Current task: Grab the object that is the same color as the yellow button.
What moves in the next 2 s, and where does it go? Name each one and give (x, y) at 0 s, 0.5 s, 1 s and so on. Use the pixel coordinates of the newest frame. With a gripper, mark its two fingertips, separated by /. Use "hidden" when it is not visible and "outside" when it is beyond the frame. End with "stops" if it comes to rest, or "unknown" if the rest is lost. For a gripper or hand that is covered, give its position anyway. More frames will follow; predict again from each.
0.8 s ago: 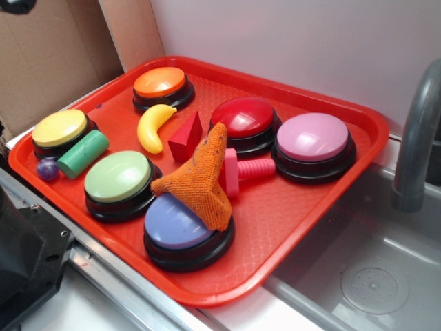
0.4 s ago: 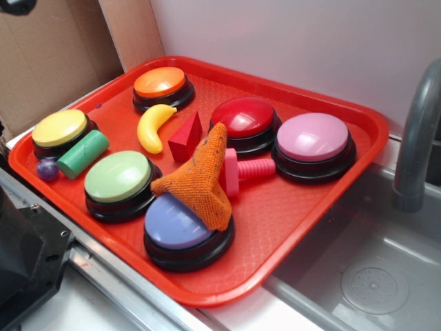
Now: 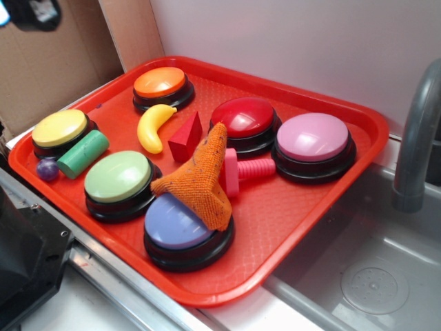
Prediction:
robot's right gripper: (12, 31)/(53, 33) (61, 73)/(112, 67) (108, 112)/(157, 103) (140, 140)/(186, 130) (151, 137)/(182, 128)

